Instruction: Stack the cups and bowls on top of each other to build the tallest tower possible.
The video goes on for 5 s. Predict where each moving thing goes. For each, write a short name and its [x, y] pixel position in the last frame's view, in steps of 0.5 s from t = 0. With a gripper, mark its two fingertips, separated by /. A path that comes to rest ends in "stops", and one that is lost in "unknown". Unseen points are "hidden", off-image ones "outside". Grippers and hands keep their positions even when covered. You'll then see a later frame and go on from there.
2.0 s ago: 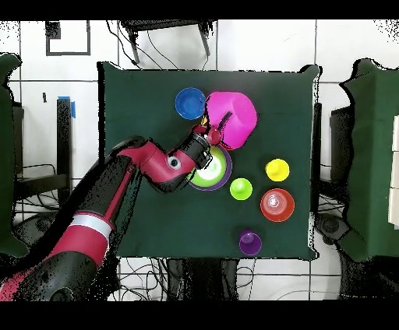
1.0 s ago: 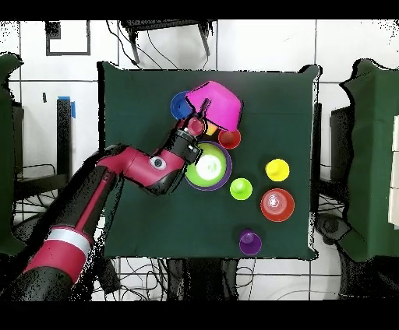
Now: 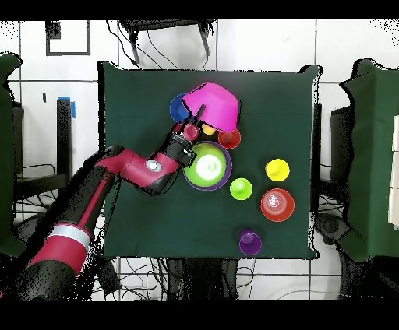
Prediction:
large pink bowl: [211, 108] [208, 108] [204, 106] [198, 110] [194, 113] [195, 111] [203, 102] [209, 98] stops
gripper: [198, 107]/[203, 106] [191, 106]/[198, 106] [183, 104]/[190, 102] [172, 106]/[179, 103] [159, 122]/[168, 118] [163, 133]/[174, 133] [191, 122]/[202, 125] [202, 114]/[213, 118] [189, 109]/[200, 115] [190, 110]/[198, 119] [190, 119]/[195, 129]

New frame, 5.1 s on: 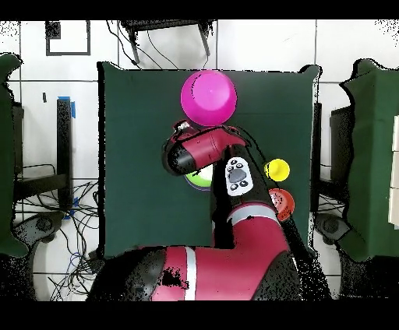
gripper: [189, 122]/[194, 132] [185, 131]/[189, 141] [190, 129]/[194, 140] [206, 128]/[208, 139] [221, 133]/[222, 144] [227, 139]/[229, 151] [225, 144]/[228, 156] [228, 151]/[231, 162] [240, 159]/[246, 168] [233, 152]/[242, 159] [223, 147]/[232, 152]

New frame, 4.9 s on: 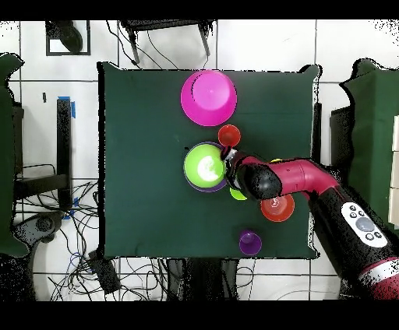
red cup: [229, 136] [227, 138] [227, 137] [227, 137] [232, 134] [238, 135] [252, 133] [252, 136] [254, 143] [255, 153] [256, 154]
green bowl: [206, 166] [207, 168] [208, 169] [208, 168] [208, 168] [208, 168] [207, 171] [210, 176] stops
purple bowl: [208, 167] [209, 168] [210, 170] [210, 169] [210, 169] [210, 169] [209, 171] [213, 175] [212, 176] stops
gripper: [226, 148]/[235, 153] [216, 146]/[225, 150] [215, 144]/[224, 149] [217, 144]/[227, 148] [225, 141]/[234, 146] [236, 142]/[245, 147] [228, 151]/[237, 155] [221, 150]/[230, 154] [218, 151]/[227, 155] [218, 154]/[228, 157] [224, 154]/[235, 158]

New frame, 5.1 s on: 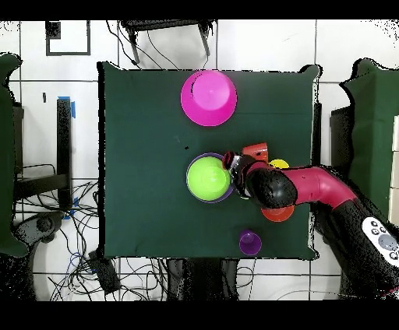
gripper: [227, 152]/[238, 156] [228, 153]/[239, 156] [219, 158]/[230, 160] [220, 159]/[231, 161] [227, 159]/[238, 161] [223, 154]/[234, 153] [216, 155]/[227, 152] [215, 154]/[226, 152] [218, 153]/[229, 150] [222, 151]/[233, 148] [219, 150]/[230, 147]

